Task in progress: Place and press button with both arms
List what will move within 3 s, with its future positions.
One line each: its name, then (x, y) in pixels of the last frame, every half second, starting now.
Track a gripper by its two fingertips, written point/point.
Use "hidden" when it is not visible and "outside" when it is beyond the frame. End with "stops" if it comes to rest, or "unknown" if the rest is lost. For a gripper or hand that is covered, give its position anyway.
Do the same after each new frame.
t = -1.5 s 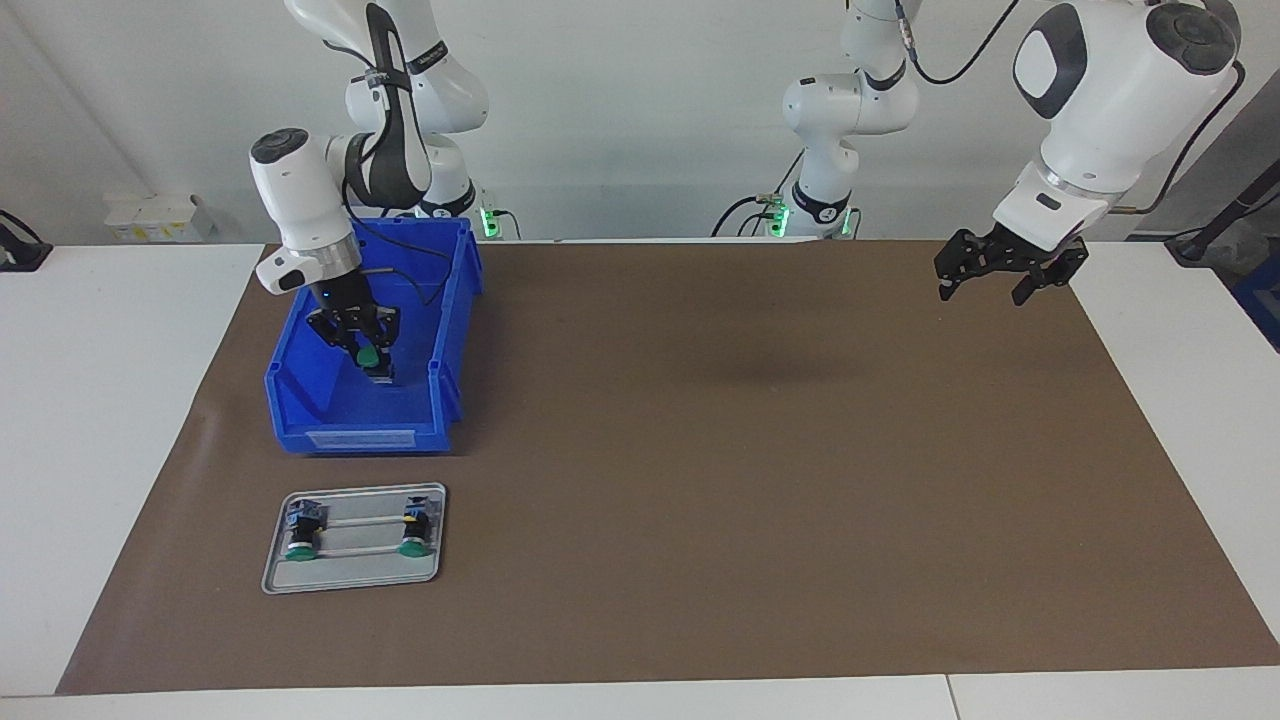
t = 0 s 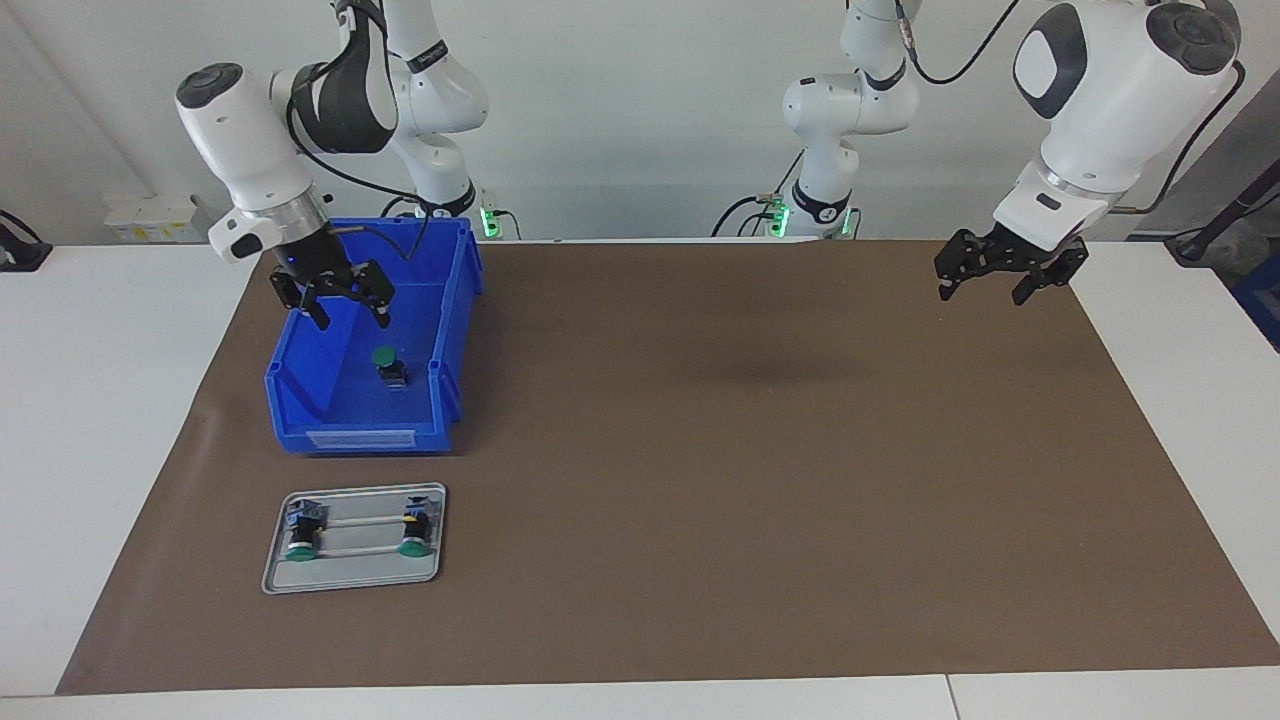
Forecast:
robot's right gripper: (328, 326)/(384, 324) (274, 301)/(339, 302) (241, 271)/(312, 276) (240, 238)/(315, 242) (273, 253)/(347, 257) (230, 240)/(303, 247) (236, 261)/(309, 268)

